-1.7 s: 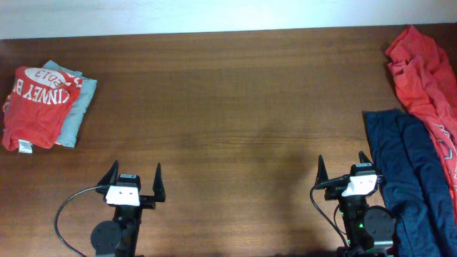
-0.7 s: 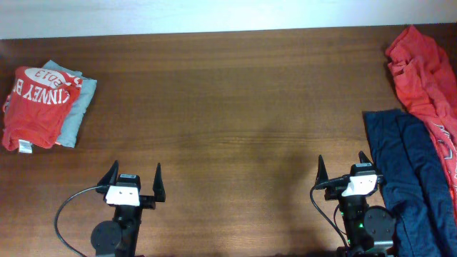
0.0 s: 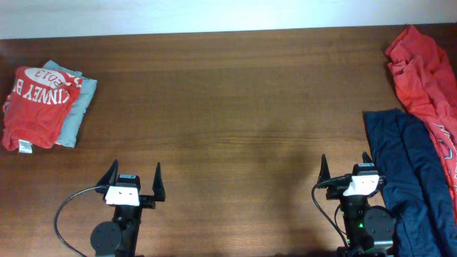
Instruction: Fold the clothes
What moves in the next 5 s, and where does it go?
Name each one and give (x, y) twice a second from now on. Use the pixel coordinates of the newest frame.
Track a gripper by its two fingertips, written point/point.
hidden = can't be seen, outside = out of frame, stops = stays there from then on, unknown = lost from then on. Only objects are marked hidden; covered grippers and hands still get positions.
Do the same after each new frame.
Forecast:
red soccer T-shirt: (431, 96) (431, 96) (431, 96) (431, 96) (431, 96) (431, 96) (431, 96) (431, 96) (431, 96) (430, 94) (411, 99)
robot's left gripper: (117, 162)/(156, 164) (116, 160)/(156, 162) (100, 156)/(144, 156) (90, 112)/(137, 114) (97, 100)/(141, 102) (100, 102)/(143, 103) (111, 109)/(149, 108) (113, 109)/(151, 109) (114, 111)/(151, 111) (114, 111)/(151, 110) (115, 106)/(152, 106)
robot's right gripper: (325, 155)/(364, 154) (326, 154)/(365, 153) (343, 153)/(388, 153) (358, 136)/(408, 136) (342, 118)/(386, 115) (354, 95)/(399, 97) (438, 91)/outside (425, 117)/(449, 137) (434, 127)/(434, 127) (451, 97)/(451, 97) (433, 74)/(433, 74)

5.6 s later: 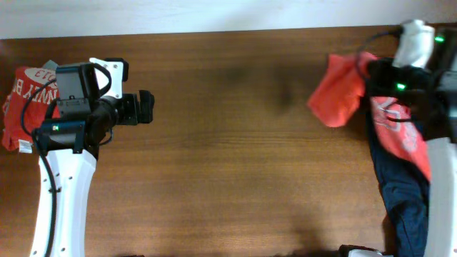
red soccer T-shirt: (376, 107) (301, 111) (258, 110) (260, 109) (260, 109) (260, 109) (256, 100) (272, 91) (274, 90) (266, 94) (259, 98)
robot's left gripper: (113, 99)/(151, 99) (114, 100)/(152, 100) (141, 104)/(176, 112) (156, 115)/(187, 123) (155, 105)/(188, 111) (155, 104)/(188, 111) (155, 102)/(188, 109) (155, 96)/(188, 103) (149, 86)/(184, 95) (84, 86)/(125, 86) (108, 81)/(146, 84)
robot's right gripper: (364, 63)/(364, 63) (248, 48)/(249, 48) (264, 50)/(288, 45) (303, 120)/(331, 124) (296, 143)/(315, 145) (300, 150)/(300, 150) (313, 77)/(314, 77) (344, 14)/(345, 14) outside (186, 55)/(186, 55) (240, 29)/(277, 26)

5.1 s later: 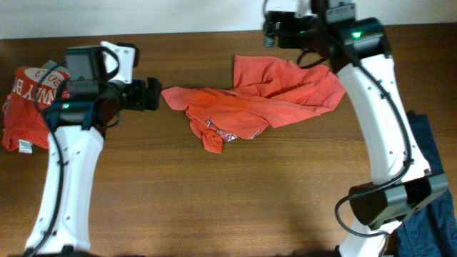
red soccer T-shirt: (257, 99) (257, 99) (257, 99) (257, 99) (256, 98) (253, 97) (250, 96) (247, 96) (240, 84) (230, 71) (225, 86)
robot's left gripper: (126, 83)/(160, 87) (155, 87)/(188, 94) (155, 86)/(184, 93) (170, 95)/(181, 97) (172, 75)/(172, 75) (161, 47)/(161, 47) (155, 45)/(156, 45) (153, 46)/(153, 46) (120, 20)/(121, 20) outside outside
robot's right gripper: (267, 29)/(304, 32) (337, 65)/(370, 79) (331, 90)/(362, 102) (331, 91)/(363, 104) (332, 85)/(362, 97) (327, 82)/(353, 92) (326, 93)/(345, 101) (336, 97)/(336, 97) (359, 57)/(359, 57) (415, 32)/(415, 32) (449, 27)/(449, 27)

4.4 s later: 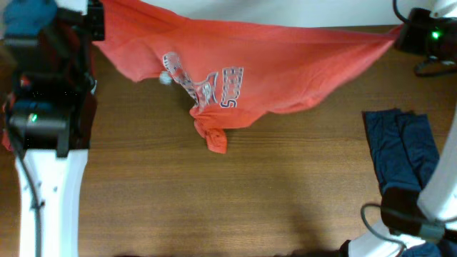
red soccer T-shirt: (232, 66) (221, 89) (241, 71) (189, 20) (216, 55) (237, 83) (240, 108) (242, 130) (241, 133) stops
robot's left gripper: outside outside outside outside (83, 31)/(84, 32) (99, 79)/(100, 80) (97, 104)/(98, 104) (113, 133)/(114, 133) (126, 119)/(127, 119) (136, 106)/(137, 106) (149, 107)/(160, 108)
robot's right gripper: (404, 31)/(404, 31) (451, 34)/(451, 34) outside outside (379, 22)/(379, 22) (377, 56)/(377, 56) (378, 126)/(379, 127) (362, 178)/(362, 178) (363, 164)/(364, 164) (353, 159)/(353, 159) (343, 155)/(356, 162)

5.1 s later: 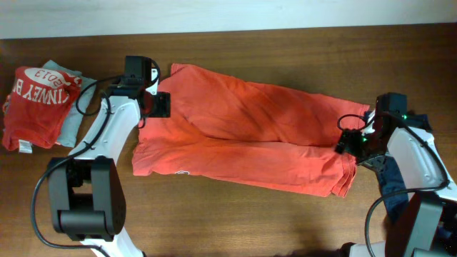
red soccer T-shirt: (244, 133) (244, 133) (244, 133) (244, 133) (244, 133) (244, 132) (246, 128) stops
robot's left gripper: (142, 107)/(164, 107) (134, 45)/(166, 47) (162, 59)/(186, 61) (161, 61)/(176, 59) (166, 66)/(175, 65) (173, 69)/(181, 68) (178, 61)/(178, 61) (173, 37)/(173, 37) (171, 79)/(171, 79) (161, 98)/(176, 99) (162, 64)/(180, 66)
robot's right gripper: (337, 151)/(362, 164) (353, 97)/(381, 109) (347, 96)/(376, 107) stops

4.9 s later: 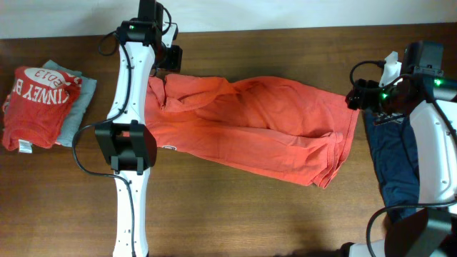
red soccer T-shirt: (248, 126) (248, 126) (246, 123) (245, 121) (246, 122) (245, 122) (244, 121) (244, 117) (245, 107) (243, 108) (244, 112)
robot's left gripper: (162, 64)/(180, 66) (166, 78)/(182, 79) (174, 62)/(174, 62) (175, 47)/(175, 47) (182, 58)/(182, 58) (178, 48)/(178, 48) (169, 42)/(169, 42) (166, 33)/(166, 33) (139, 26)/(139, 26) (130, 27)/(130, 27) (117, 53)/(117, 53)
robot's right gripper: (346, 99)/(374, 108) (346, 99)/(374, 108) (346, 99)/(374, 108) (346, 99)/(374, 108) (342, 93)/(367, 101) (348, 105)/(370, 112) (350, 102)/(366, 107) (353, 101)/(353, 101) (368, 71)/(369, 71) (371, 85)/(372, 85) (378, 94)/(378, 94)

